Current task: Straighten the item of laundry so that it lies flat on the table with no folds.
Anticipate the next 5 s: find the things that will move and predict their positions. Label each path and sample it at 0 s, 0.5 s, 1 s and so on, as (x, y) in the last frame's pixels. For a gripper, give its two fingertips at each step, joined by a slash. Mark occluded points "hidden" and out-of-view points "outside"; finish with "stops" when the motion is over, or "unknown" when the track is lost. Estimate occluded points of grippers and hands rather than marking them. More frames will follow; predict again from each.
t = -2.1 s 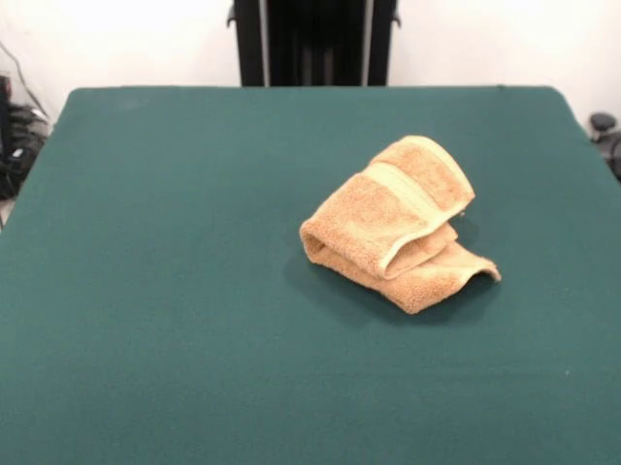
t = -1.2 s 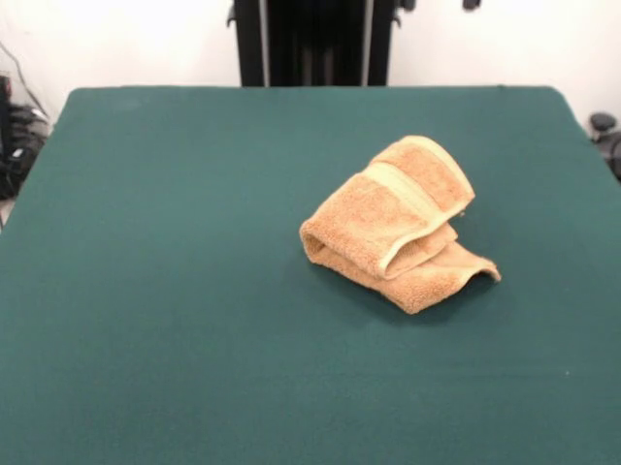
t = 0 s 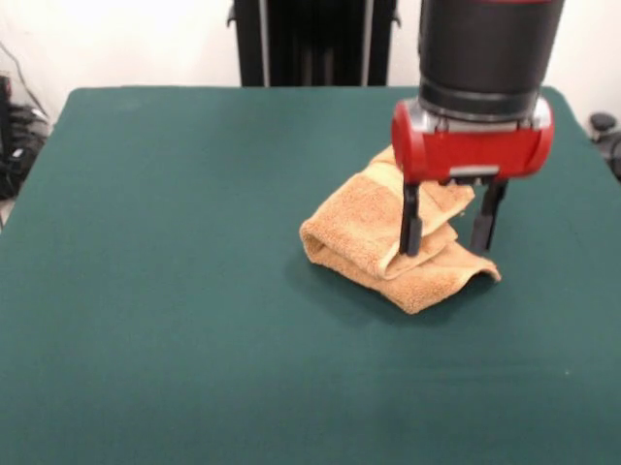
gripper: (476, 248)/(423, 250) (464, 287)/(415, 289) (458, 296)/(410, 298) (468, 276)/(417, 279) (531, 195)/(473, 200) (538, 151)/(480, 156) (526, 148)/(470, 153) (500, 174)/(448, 179) (466, 211)/(419, 216) (441, 267)/(398, 272) (444, 294)/(404, 301)

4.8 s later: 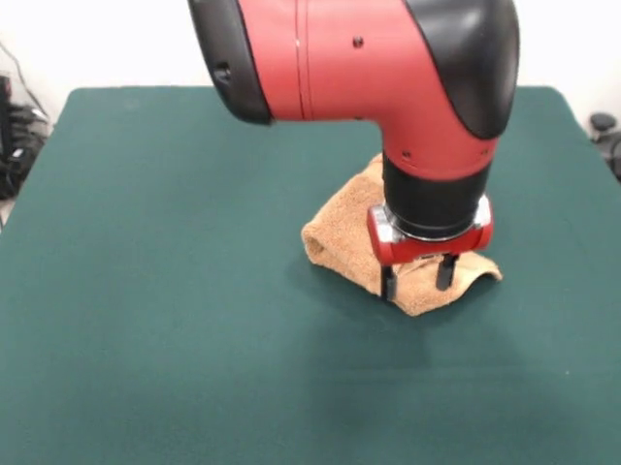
gripper: (440, 290)/(399, 296) (449, 295)/(409, 302) (447, 271)/(407, 279) (456, 230)/(415, 239) (456, 223)/(415, 231) (456, 223)/(416, 231) (475, 219)/(437, 228) (473, 217)/(436, 226) (452, 217)/(415, 225) (451, 218)/(414, 226) (437, 219)/(402, 227)

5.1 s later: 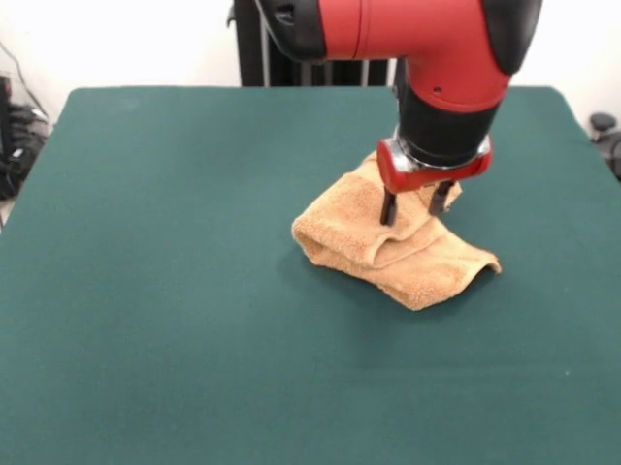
gripper: (436, 218)/(400, 225) (427, 185)/(393, 192) (434, 161)/(401, 169) (433, 155)/(401, 162) (431, 154)/(399, 162) (422, 156)/(390, 163) (447, 160)/(415, 168) (452, 161)/(420, 169) (457, 161)/(426, 170) (464, 167)/(436, 175) (465, 172)/(438, 181)

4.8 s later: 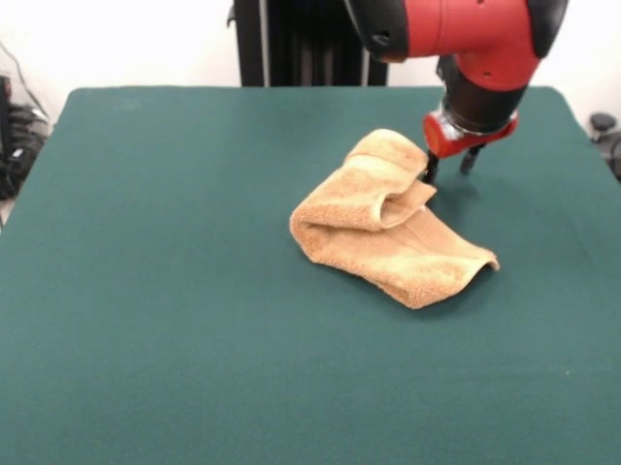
orange towel: (386, 224) (383, 222) (354, 219) (354, 219) (354, 219) (354, 219) (355, 218) (354, 220) (353, 221) (332, 229) (317, 231)
gripper: (465, 172)/(438, 181) (459, 167)/(430, 175) (399, 118)/(367, 123) (406, 106)/(372, 111) (417, 102)/(384, 108) (428, 137)/(396, 143) (439, 188)/(409, 195) (438, 197)/(408, 202) (437, 198)/(407, 203) (423, 201)/(392, 206) (363, 203)/(329, 205)

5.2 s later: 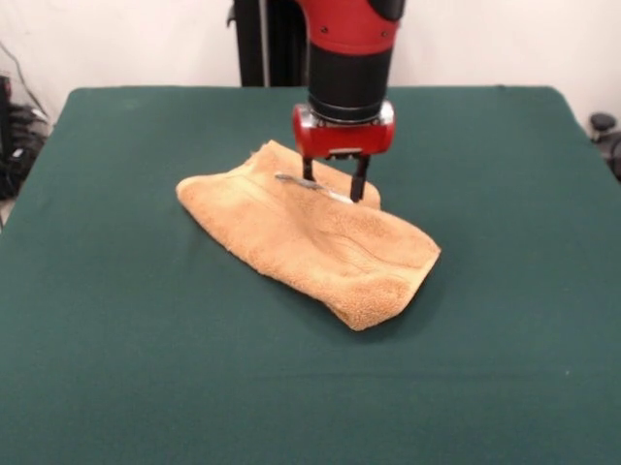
orange towel: (311, 232) (311, 232) (310, 231) (307, 231) (295, 229) (301, 231) stops
gripper: (353, 201)/(318, 202) (354, 201)/(320, 203) (345, 198)/(311, 200) (282, 194)/(245, 194) (232, 201)/(191, 199) (196, 187)/(152, 183) (205, 187)/(161, 185) (235, 192)/(191, 193) (295, 190)/(253, 194) (337, 182)/(298, 188) (353, 181)/(315, 188)

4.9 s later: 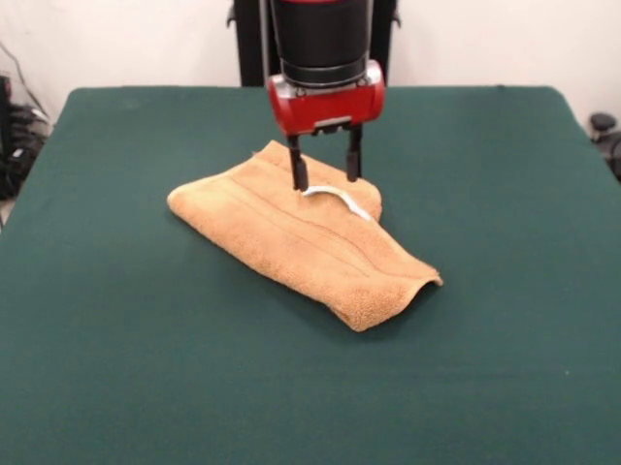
orange towel: (303, 232) (303, 232) (303, 232) (303, 232) (290, 234) stops
gripper: (351, 179)/(312, 186) (385, 190)/(349, 198) (416, 208)/(384, 217) (414, 215)/(383, 225) (377, 198)/(342, 205) (342, 181)/(305, 186) (353, 179)/(316, 185) (367, 179)/(331, 185) (368, 185)/(332, 191) (358, 190)/(323, 196) (354, 192)/(319, 197)

